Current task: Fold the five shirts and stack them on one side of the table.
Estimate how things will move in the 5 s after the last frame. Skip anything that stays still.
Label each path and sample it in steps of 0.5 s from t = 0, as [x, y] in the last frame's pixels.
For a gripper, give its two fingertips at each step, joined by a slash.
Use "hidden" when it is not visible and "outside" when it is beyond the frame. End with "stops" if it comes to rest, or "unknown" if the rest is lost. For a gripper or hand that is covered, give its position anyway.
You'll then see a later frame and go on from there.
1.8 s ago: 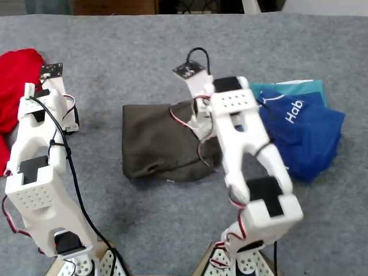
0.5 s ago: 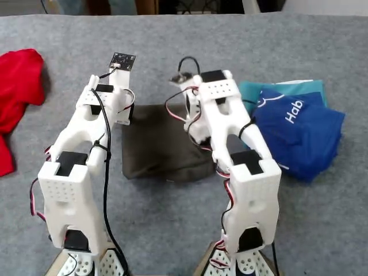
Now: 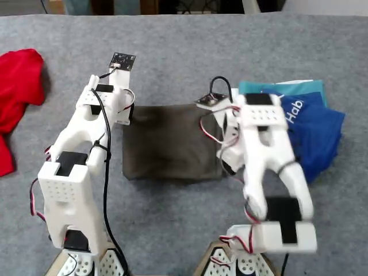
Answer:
left gripper: [125, 126]/[129, 126] [124, 126]/[128, 125] [124, 124]/[128, 123] [116, 108]/[122, 108] [128, 121]/[133, 121] [133, 119]/[138, 119] [134, 120]/[139, 120] [132, 109]/[138, 109] [125, 101]/[132, 101] [85, 105]/[92, 103] [60, 111]/[67, 108]
right gripper: [229, 172]/[235, 170] [213, 171]/[219, 169] [212, 155]/[217, 153] [206, 112]/[212, 110] [202, 104]/[208, 102] [211, 112]/[216, 109] [215, 129]/[221, 126] [214, 162]/[220, 160] [213, 153]/[219, 151] [203, 157]/[213, 155] [193, 158]/[208, 158]

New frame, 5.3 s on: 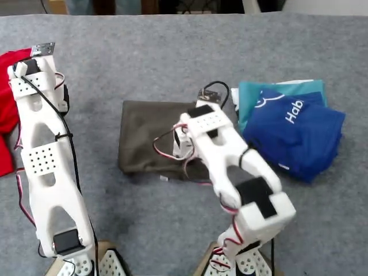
folded olive green shirt: [170, 139] [169, 139] [169, 138] [169, 138] [169, 138] [170, 138] [180, 131] [204, 115] [227, 99] [262, 90] [283, 99]
left gripper: [59, 116]/[66, 113] [62, 121]/[68, 118] [71, 108]/[79, 104] [127, 109]/[136, 108] [129, 112]/[145, 109] [130, 114]/[146, 108] [144, 106]/[150, 104] [167, 85]/[174, 82] [191, 65]/[199, 60] [223, 52]/[230, 48] [242, 63]/[248, 60]
right gripper: [187, 158]/[205, 159] [190, 156]/[201, 156] [194, 155]/[199, 155] [195, 158]/[200, 158] [195, 158]/[200, 158] [195, 158]/[200, 158] [203, 150]/[209, 150] [225, 131]/[230, 131] [246, 111]/[252, 112] [282, 103]/[287, 104] [302, 112]/[308, 114]

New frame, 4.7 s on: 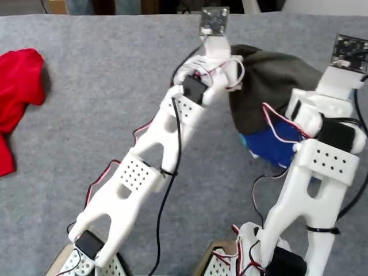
folded olive green shirt: [279, 91] [285, 104] [290, 120] [291, 128] stops
left gripper: [236, 54]/[242, 51] [245, 69]/[252, 66] [245, 84]/[256, 82] [231, 86]/[242, 83] [203, 71]/[212, 68] [169, 58]/[178, 55] [84, 47]/[93, 43] outside outside outside outside
right gripper: [298, 103]/[304, 105] [305, 118]/[311, 120] [309, 129]/[315, 131] [308, 129]/[315, 131] [303, 123]/[314, 127] [311, 115]/[322, 119] [319, 114]/[328, 118] [314, 112]/[323, 115] [305, 106]/[313, 108] [295, 100]/[303, 101] [294, 99]/[302, 100]

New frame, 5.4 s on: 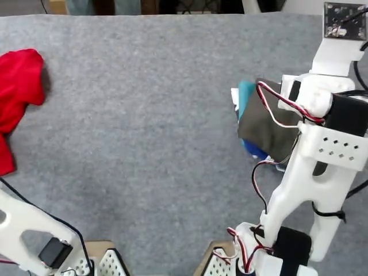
right gripper: [294, 99]/[302, 100] [292, 100]/[301, 101] [292, 98]/[300, 99] [293, 95]/[301, 96] [293, 95]/[301, 96] [290, 98]/[298, 99] [290, 96]/[298, 98] [286, 92]/[294, 93] [282, 89]/[290, 90] stops

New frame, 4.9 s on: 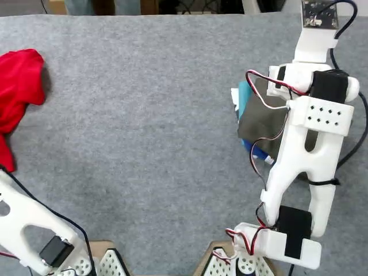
red shirt: [16, 101] [16, 101] [17, 99] [69, 111] [78, 128] [73, 146] [68, 163] [68, 163] [76, 156] [100, 131] [113, 136]
left gripper: outside outside outside [133, 135]/[139, 138] outside outside outside outside [0, 163]/[2, 161] [11, 135]/[16, 132] [13, 124]/[19, 123]
right gripper: [282, 89]/[290, 90] [282, 89]/[290, 90] [282, 89]/[290, 90] [282, 89]/[290, 90] [235, 101]/[244, 101] [178, 117]/[187, 114] [120, 133]/[130, 128] [112, 136]/[119, 132] [129, 116]/[134, 113] [176, 73]/[181, 70] [199, 82]/[205, 79]

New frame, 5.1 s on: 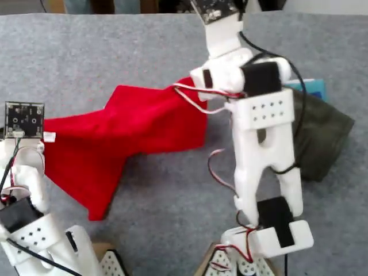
left gripper: [13, 124]/[18, 122] [28, 131]/[33, 129] [30, 134]/[35, 133] [32, 137]/[37, 136] stops
right gripper: [202, 86]/[209, 84] [190, 99]/[196, 97] [187, 94]/[195, 92] [185, 96]/[195, 94] [185, 125]/[196, 122] [181, 139]/[194, 134] [177, 148]/[190, 142] [177, 149]/[190, 143] [174, 148]/[184, 143] [171, 145]/[179, 141] [168, 142]/[175, 139]

